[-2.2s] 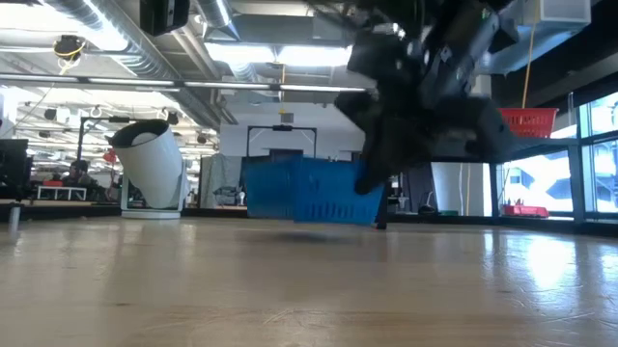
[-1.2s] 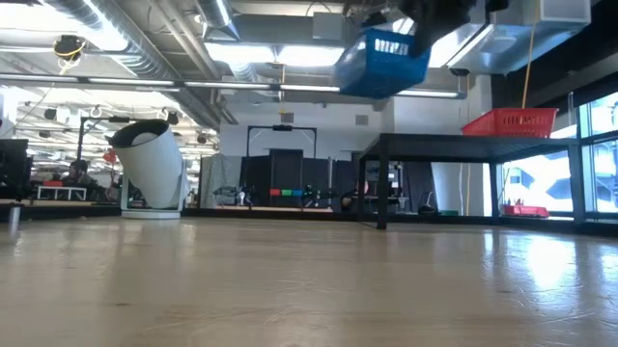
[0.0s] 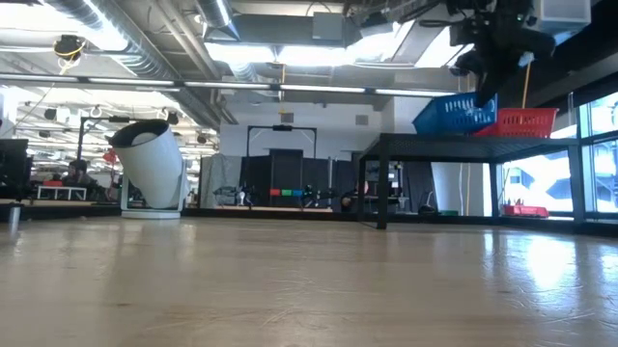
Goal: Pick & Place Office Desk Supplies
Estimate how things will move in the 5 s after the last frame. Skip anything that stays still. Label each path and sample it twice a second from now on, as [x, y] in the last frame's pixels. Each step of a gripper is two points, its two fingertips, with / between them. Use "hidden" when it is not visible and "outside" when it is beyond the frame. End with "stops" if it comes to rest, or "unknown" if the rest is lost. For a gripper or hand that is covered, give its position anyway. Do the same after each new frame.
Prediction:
robot's left gripper: outside outside outside outside outside outside outside outside outside outside [11, 205]/[11, 205]
robot's right gripper: [477, 106]/[477, 106] [476, 113]/[475, 113] [473, 113]/[469, 112] [472, 92]/[466, 92] [450, 46]/[449, 54] [446, 32]/[444, 41] [443, 29]/[441, 38] [436, 32]/[435, 41] [427, 48]/[426, 56] [431, 49]/[429, 57] [438, 42]/[435, 50]

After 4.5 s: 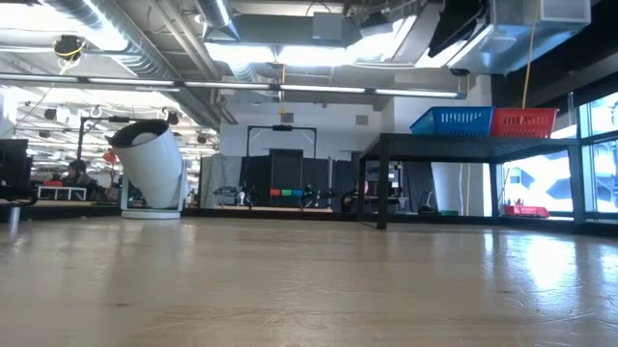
green plastic basket: hidden [174, 180] [222, 183] [252, 200] [259, 206] stops
robot's left gripper: outside [11, 205]/[11, 205] [258, 187]/[258, 188] [273, 206]/[273, 206] [271, 210]/[271, 211] [297, 174]/[298, 177] [263, 116]/[263, 116] [181, 60]/[181, 60] [168, 29]/[169, 29] stops
robot's right gripper: [431, 49]/[429, 57] [438, 42]/[435, 50] [443, 28]/[441, 37] [440, 25]/[439, 34] [440, 25]/[439, 34] [437, 23]/[436, 32] [394, 46]/[394, 52] [317, 78]/[318, 86] [274, 152]/[275, 154] [270, 197]/[271, 195] [273, 198]/[273, 197]

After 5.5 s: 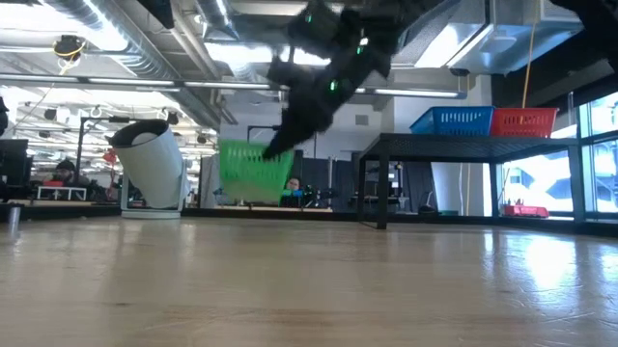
green plastic basket: [255, 171] [307, 88] [372, 90] [389, 119] [391, 122] stops
robot's left gripper: [171, 30]/[171, 30] [171, 30]/[171, 30] [171, 29]/[172, 29] [172, 29]/[172, 29] [172, 29]/[172, 29] [172, 29]/[172, 29] [172, 30]/[172, 30] [171, 30]/[171, 30] [142, 3]/[142, 2] [168, 33]/[168, 33] [173, 54]/[173, 54]
robot's right gripper: [267, 159]/[267, 159] [315, 73]/[315, 73] [385, 73]/[385, 73] [403, 104]/[402, 104] [407, 109]/[406, 109] [418, 109]/[414, 109] [422, 64]/[426, 70] [440, 49]/[444, 59] [458, 54]/[458, 65] [460, 54]/[456, 68] [459, 57]/[450, 73]

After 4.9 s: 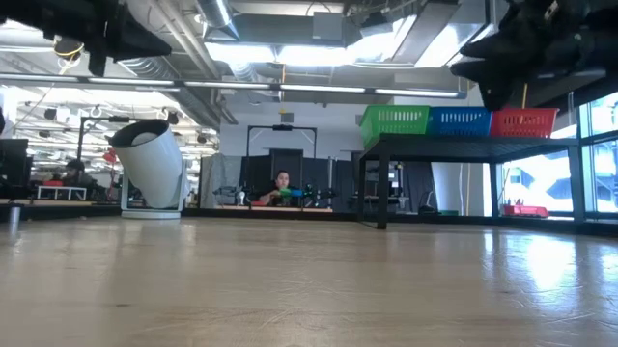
robot's left gripper: [173, 53]/[173, 53] [171, 66]/[171, 66] [171, 94]/[171, 94] stops
robot's right gripper: [459, 51]/[451, 67] [464, 62]/[454, 78] stops

